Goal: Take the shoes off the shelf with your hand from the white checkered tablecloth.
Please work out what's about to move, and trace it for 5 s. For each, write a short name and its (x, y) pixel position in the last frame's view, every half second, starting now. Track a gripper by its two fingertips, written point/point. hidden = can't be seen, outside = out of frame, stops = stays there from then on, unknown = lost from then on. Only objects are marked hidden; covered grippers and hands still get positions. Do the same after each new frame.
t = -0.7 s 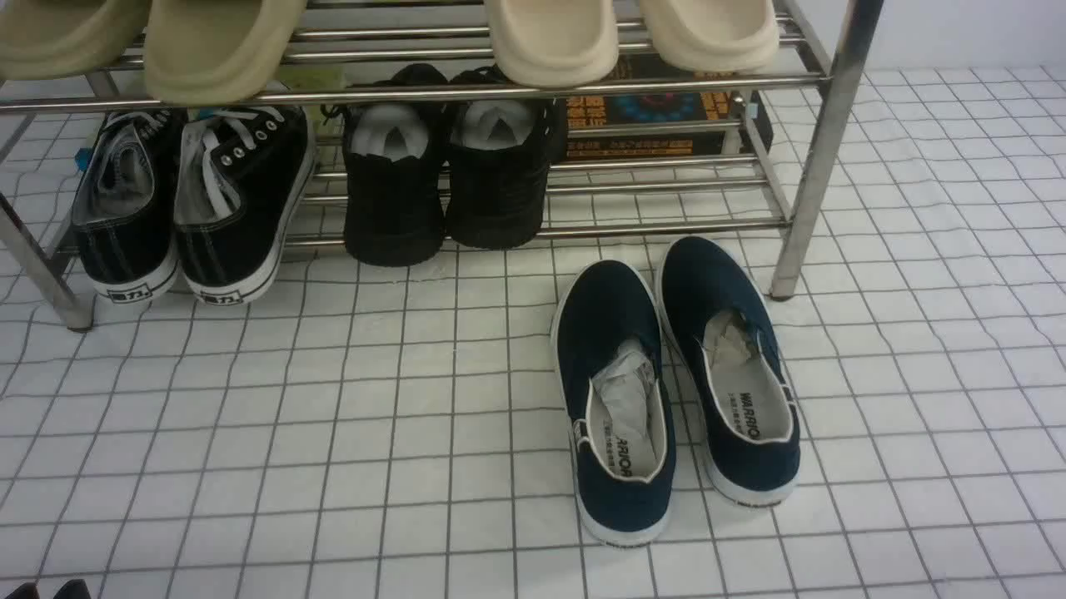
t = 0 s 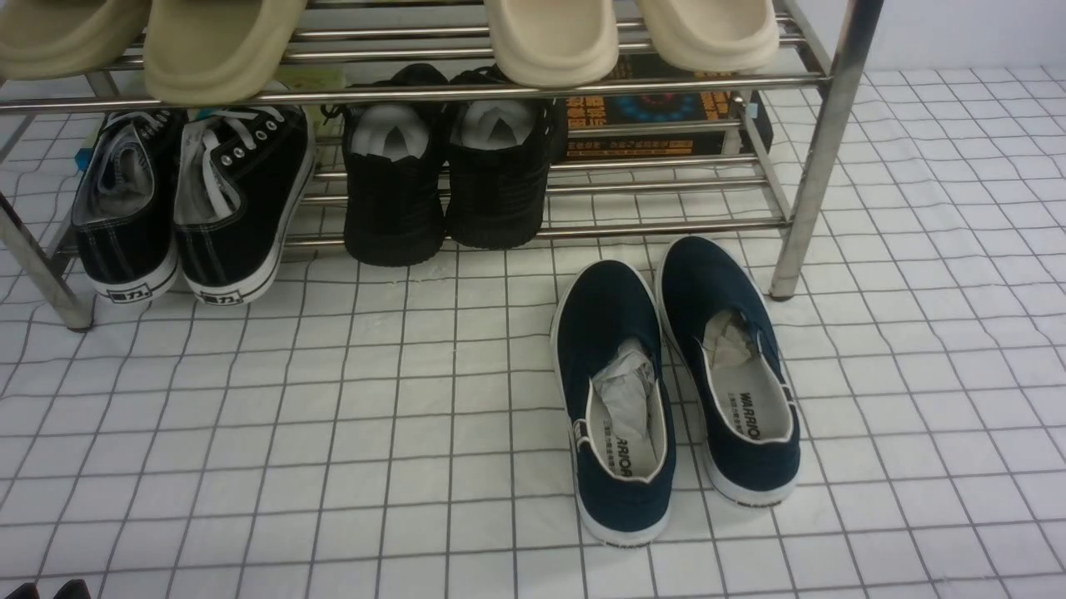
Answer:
black lace-up canvas sneaker with white sole: (130, 201) (130, 201) (130, 201) (130, 201) (130, 201) (130, 201) (122, 222) (82, 327) (42, 433) (51, 456) (53, 463)
robot's left gripper: outside outside outside/(137, 586) outside outside (5, 252)/(46, 206) (73, 255)/(110, 203) (74, 275)/(77, 273) outside outside (140, 220)/(145, 218)

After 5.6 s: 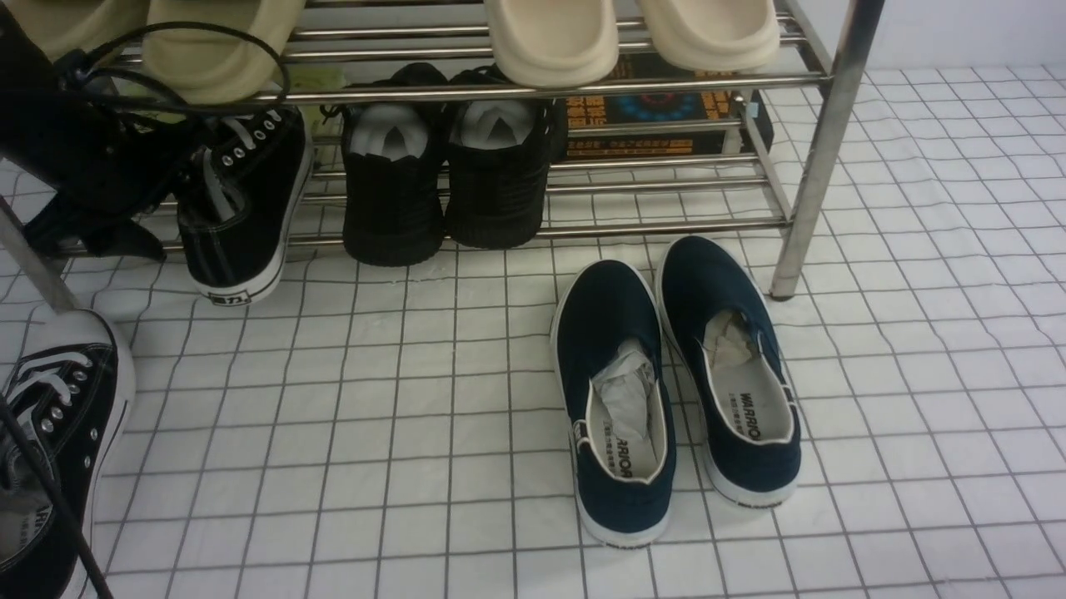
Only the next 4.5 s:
black lace-up canvas sneaker with white sole: (243, 198) (168, 246) (153, 383) (170, 433) stops
robot's left gripper: (171, 249)/(218, 216) (104, 256)/(106, 255) (91, 453)/(94, 452) (102, 489)/(126, 476) outside (17, 493)/(17, 493) (43, 584)/(45, 584) outside outside outside

